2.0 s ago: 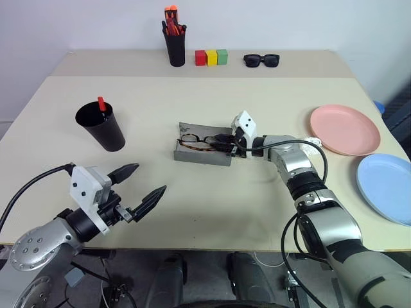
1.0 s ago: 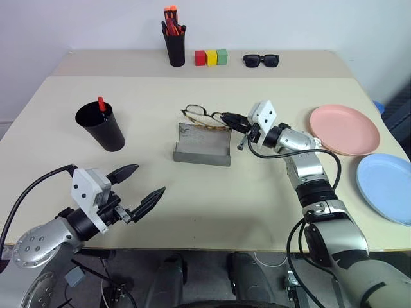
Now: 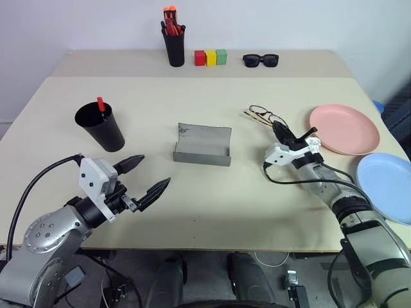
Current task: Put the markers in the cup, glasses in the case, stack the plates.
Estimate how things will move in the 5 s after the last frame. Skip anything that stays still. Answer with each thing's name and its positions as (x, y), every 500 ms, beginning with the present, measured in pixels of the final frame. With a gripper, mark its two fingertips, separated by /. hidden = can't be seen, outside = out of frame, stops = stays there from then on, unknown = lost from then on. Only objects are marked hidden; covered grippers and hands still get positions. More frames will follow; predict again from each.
tortoiseshell eyeglasses: (266, 117) (267, 126) (272, 126) (270, 125) (270, 125) (269, 125) (268, 126) (261, 136) (260, 141) (261, 141) (262, 137)
left gripper: (145, 155)/(171, 178) (145, 155)/(170, 176) (146, 155)/(171, 176) (152, 151)/(175, 173) (151, 152)/(175, 174) (150, 154)/(175, 176) (150, 156)/(175, 178) (150, 156)/(175, 178) (150, 156)/(175, 178) (151, 164)/(172, 190) (153, 172)/(170, 202)
right gripper: (275, 121)/(273, 123) (279, 126)/(274, 132) (301, 123)/(278, 142) (320, 67)/(289, 87) (310, 75)/(283, 96) (301, 82)/(277, 105) (293, 90)/(272, 114) (285, 107)/(266, 128) (274, 109)/(258, 123) (262, 132)/(249, 144) (260, 132)/(248, 142)

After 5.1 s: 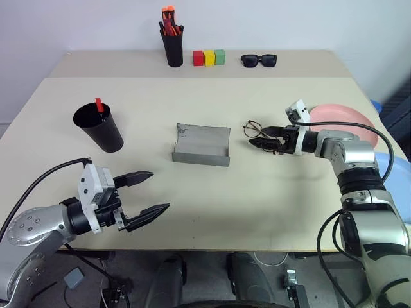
tortoiseshell eyeglasses: (262, 137) (261, 136) (260, 136) (258, 137) (258, 139) (258, 139) (259, 139) (259, 138) (260, 133) (251, 130) (223, 130)
left gripper: (153, 173)/(170, 204) (156, 167)/(174, 197) (157, 168)/(176, 197) (156, 173)/(175, 201) (154, 174)/(174, 202) (154, 174)/(174, 201) (154, 174)/(176, 201) (153, 181)/(174, 207) (153, 181)/(175, 207) (155, 175)/(177, 202) (155, 178)/(176, 204)
right gripper: (260, 131)/(248, 141) (267, 130)/(253, 140) (267, 129)/(253, 139) (261, 129)/(252, 136) (258, 131)/(255, 133) (262, 129)/(256, 135) (266, 129)/(257, 137) (263, 131)/(256, 139) (259, 130)/(256, 133) (251, 126)/(248, 130) (223, 125)/(221, 129)

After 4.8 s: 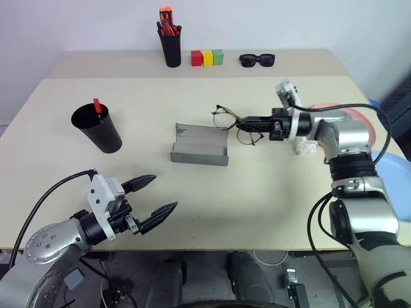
tortoiseshell eyeglasses: (238, 126) (201, 136) (199, 142) (202, 148) (205, 152) (204, 155) (205, 155) (205, 155) hidden hidden hidden
gray glasses case: (200, 145) (200, 145) (200, 145) (202, 146) (206, 148) (207, 149) (207, 149) (207, 149) (209, 160) (213, 163) (213, 163)
blue plate: (390, 186) (390, 186) (390, 186) (392, 187) (397, 191) (397, 189) (398, 190) (398, 190) (398, 190) (404, 194) (404, 194)
crumpled white tissue: (305, 145) (305, 145) (305, 145) (307, 146) (311, 147) hidden (312, 146) (312, 146) (312, 146) (317, 149) (317, 149)
left gripper: (156, 176)/(177, 202) (154, 180)/(175, 206) (154, 179)/(177, 205) (150, 169)/(173, 192) (139, 147)/(161, 164) (138, 125)/(148, 132) (161, 102)/(163, 104) (183, 123)/(184, 124) (191, 148)/(191, 151) (211, 105)/(213, 107) (227, 128)/(227, 145)
right gripper: (238, 121)/(235, 125) (202, 132)/(200, 136) (199, 139)/(197, 144) (209, 139)/(206, 147) (231, 126)/(224, 143) (258, 130)/(247, 153) (264, 150)/(252, 174) (272, 157)/(258, 180) (279, 157)/(262, 178) (324, 133)/(295, 147) (350, 155)/(333, 165)

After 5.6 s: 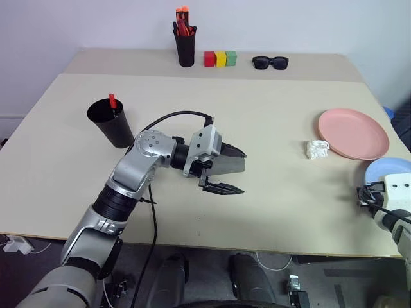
blue plate: (404, 194) (393, 163) (378, 130) (353, 129) (345, 129) (345, 129) (345, 129) (345, 129) (346, 129) (347, 130) (349, 131)
crumpled white tissue: (317, 149) (314, 148) (312, 148) (308, 147) (308, 147) (308, 147) (311, 138) (320, 123) (324, 124) (326, 126) (328, 127)
left gripper: (247, 156)/(245, 192) (242, 148)/(246, 180) (238, 138)/(249, 167) (238, 136)/(250, 165) (238, 137)/(251, 165) (236, 137)/(248, 164) (234, 135)/(247, 163) (233, 134)/(246, 161) (211, 126)/(228, 149) (166, 130)/(188, 150) (142, 156)/(164, 177)
right gripper: (381, 182)/(379, 187) (371, 157)/(369, 162) (355, 130)/(354, 134) (344, 123)/(342, 128) (333, 126)/(304, 134) (314, 142)/(288, 153) (313, 137)/(299, 143) (326, 122)/(317, 126) (333, 115)/(316, 123) (333, 130)/(309, 145) (334, 174)/(313, 191)

